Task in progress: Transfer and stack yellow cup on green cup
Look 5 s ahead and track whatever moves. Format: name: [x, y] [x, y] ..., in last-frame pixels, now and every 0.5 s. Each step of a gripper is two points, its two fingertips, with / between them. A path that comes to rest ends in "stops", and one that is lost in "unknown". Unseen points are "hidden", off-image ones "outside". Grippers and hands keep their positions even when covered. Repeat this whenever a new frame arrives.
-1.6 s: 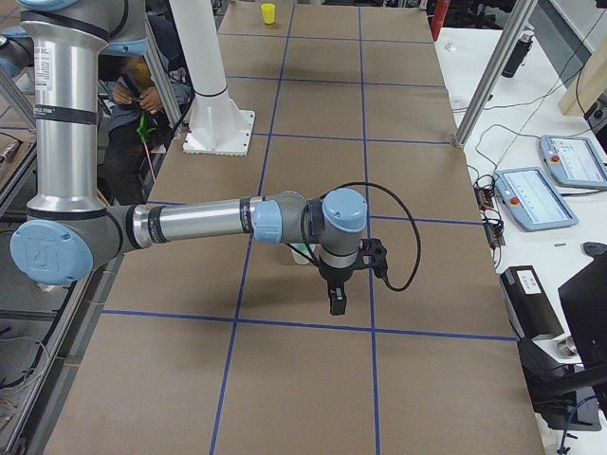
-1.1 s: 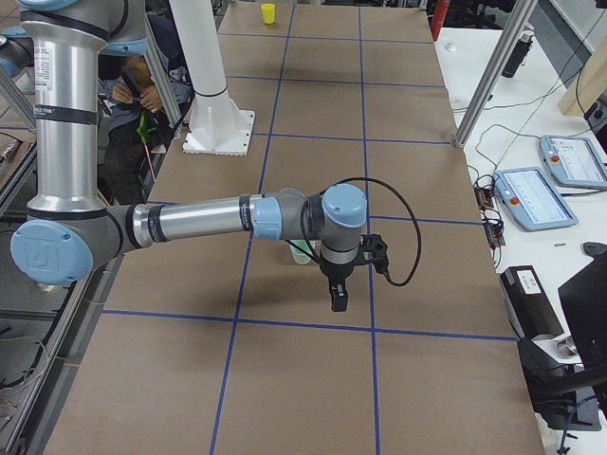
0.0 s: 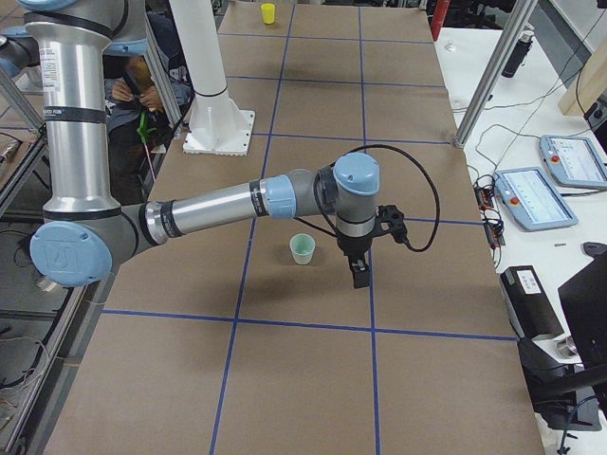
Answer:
robot's right gripper: [348, 256]/[358, 286] [352, 252]/[363, 281] [343, 258]/[353, 288] [336, 265]/[345, 295] [332, 267]/[340, 297] [330, 268]/[338, 299] [327, 270]/[335, 301] [321, 274]/[329, 305] stops

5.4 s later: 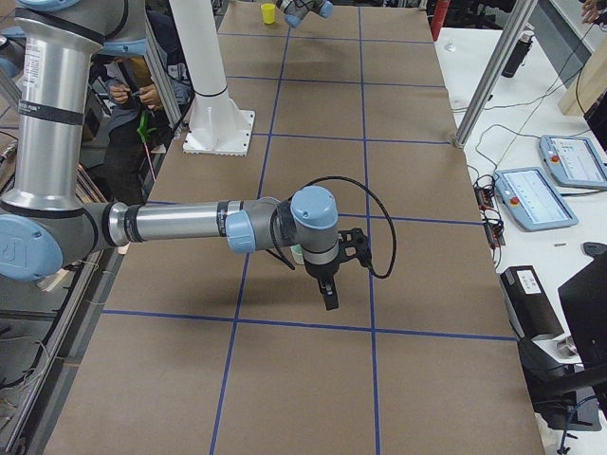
robot's left gripper: outside [274, 4]/[283, 1] [273, 10]/[283, 7] [270, 12]/[279, 8] [265, 15]/[273, 11] [262, 15]/[269, 10] [262, 14]/[268, 10] [265, 10]/[271, 8] outside outside outside

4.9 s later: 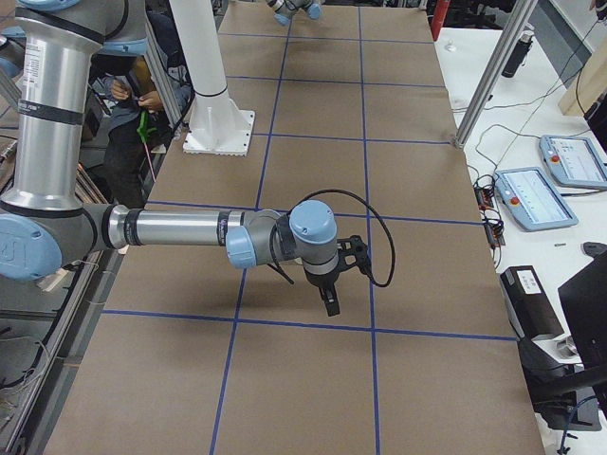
yellow cup: hidden hidden hidden hidden hidden hidden hidden [369, 2] [361, 6] [348, 13] [335, 37]
robot's left gripper: outside outside outside outside outside outside outside outside [365, 2]/[351, 4] [353, 13]/[339, 13] [342, 38]/[327, 37]
robot's right gripper: [322, 279]/[331, 310] [321, 277]/[330, 308] [322, 275]/[330, 307] [321, 274]/[328, 306] [320, 273]/[327, 305] [321, 272]/[327, 304] [326, 266]/[331, 298] [328, 260]/[332, 292] [328, 254]/[332, 286] [335, 234]/[339, 266] [352, 197]/[354, 229]

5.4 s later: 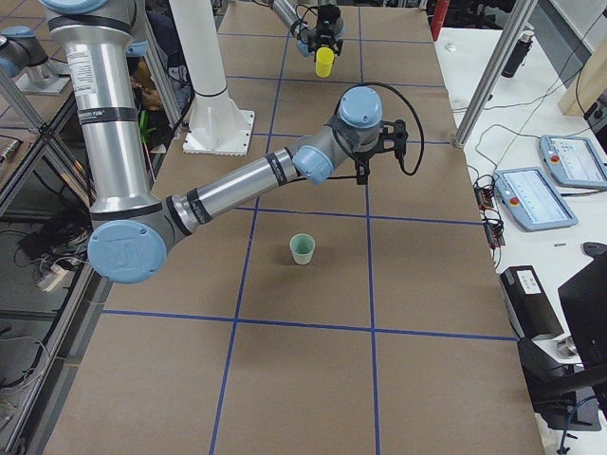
yellow cup: [324, 63] hidden hidden [331, 88] stops
robot's left gripper: [331, 64]/[316, 62] [332, 80]/[317, 79] [335, 86]/[319, 85] [337, 87]/[321, 89] [336, 90]/[321, 91] stops
robot's right gripper: [362, 150]/[362, 180] [351, 103]/[350, 129] [337, 86]/[334, 110] [330, 82]/[328, 103] [323, 84]/[321, 104] [322, 86]/[321, 106] [323, 87]/[322, 106] [324, 88]/[323, 107] [325, 90]/[324, 105] [325, 93]/[325, 99] [326, 95]/[326, 96]

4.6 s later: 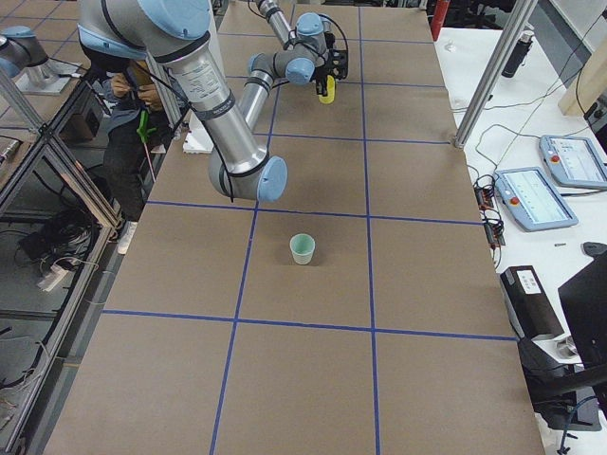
yellow cup: [326, 89] [327, 91] [330, 93] [344, 102] [359, 111] [372, 135] [382, 166] [369, 185] [357, 201] [349, 202] [342, 204]
robot's left gripper: [333, 90]/[317, 91] [333, 89]/[315, 90] [334, 88]/[312, 90] [334, 88]/[312, 90] [336, 88]/[314, 90] [343, 87]/[322, 89] [367, 82]/[348, 87] [385, 70]/[372, 79] [388, 46]/[377, 57] [383, 7]/[373, 19] outside
robot's right gripper: [325, 94]/[325, 97] [326, 96]/[326, 97] [328, 99]/[327, 100] [338, 106]/[338, 107] [363, 121]/[363, 121] [381, 150]/[381, 151] [383, 173]/[383, 174] [376, 197]/[376, 198] [357, 208]/[357, 209] [344, 209]/[344, 211] [344, 211]/[344, 212]

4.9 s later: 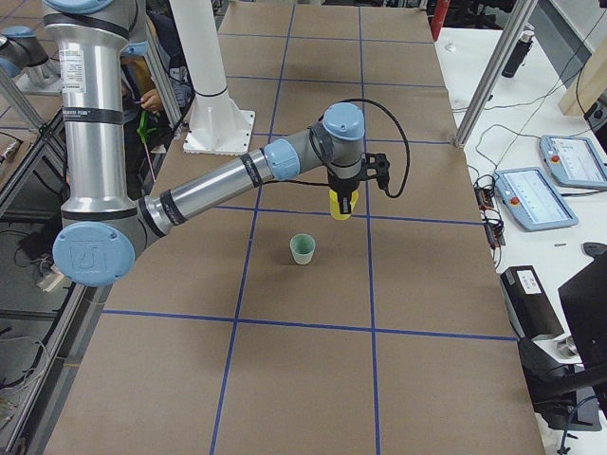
yellow cup: [342, 203] [338, 210] [319, 224] [307, 234] [303, 238] [302, 241] stops
robot's right gripper: [344, 210]/[344, 211] [341, 216]/[341, 217] [319, 231]/[319, 232] [307, 236]/[307, 237] [301, 243]/[301, 244] [303, 244]/[303, 245] [305, 235]/[305, 248] [309, 226]/[310, 253] [321, 245]/[323, 273] [329, 266]/[333, 295] [319, 284]/[321, 316]

